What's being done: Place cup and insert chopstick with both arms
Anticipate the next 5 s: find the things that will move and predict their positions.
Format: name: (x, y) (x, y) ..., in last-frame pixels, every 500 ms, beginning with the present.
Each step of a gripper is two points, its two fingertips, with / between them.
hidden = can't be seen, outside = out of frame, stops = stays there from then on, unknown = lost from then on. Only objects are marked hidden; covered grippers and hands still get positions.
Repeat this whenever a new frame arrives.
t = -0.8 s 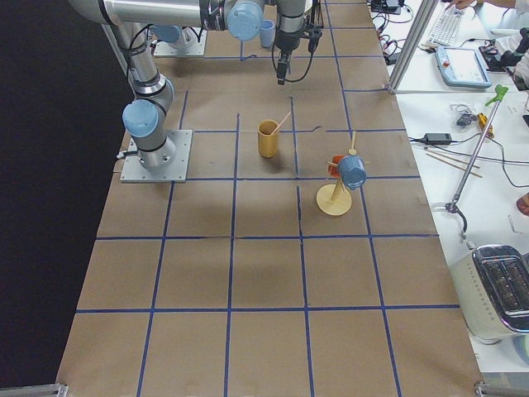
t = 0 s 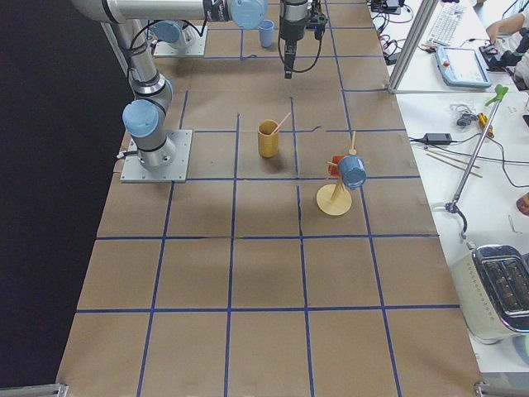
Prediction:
pink chopstick: (277, 129) (277, 129) (277, 129) (277, 129) (277, 129) (277, 129) (277, 129) (277, 129) (277, 128) (278, 125) (283, 103)
robot's left gripper: outside outside outside (268, 19)/(268, 28) (266, 30)/(266, 36) (268, 32)/(268, 32) (277, 35)/(278, 35) (286, 59)/(286, 60) (289, 74)/(289, 75) (287, 72)/(290, 78) (290, 39)/(295, 51)
robot's right gripper: (290, 61)/(288, 78) (292, 67)/(291, 85) (293, 69)/(292, 86) (305, 76)/(306, 94) (303, 96)/(306, 113) (294, 104)/(297, 120) (291, 106)/(293, 123) (287, 112)/(289, 125) (286, 119)/(287, 121) (292, 109)/(292, 110) (299, 77)/(299, 78)

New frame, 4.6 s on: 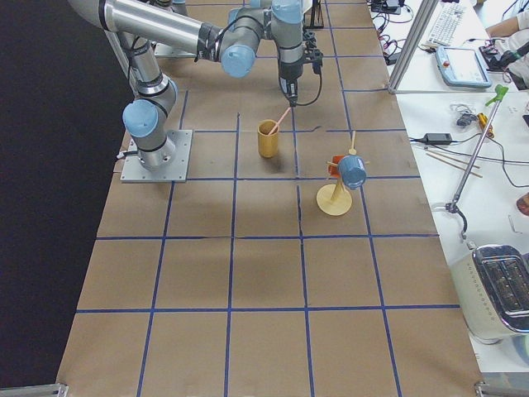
pink chopstick: (278, 124) (284, 100) (290, 76) (300, 55) (307, 44) (301, 54) (299, 60) (298, 63) stops
robot's left gripper: (288, 70)/(291, 77) (289, 33)/(294, 45) outside outside outside stops
robot's right gripper: (293, 105)/(293, 106) (299, 73)/(299, 74) (304, 53)/(304, 54) (322, 33)/(322, 34) (323, 22)/(323, 23) (317, 35)/(317, 36) (314, 46)/(314, 47) (313, 47)/(312, 51) (318, 35)/(317, 48) (310, 37)/(308, 52) (294, 51)/(289, 66)

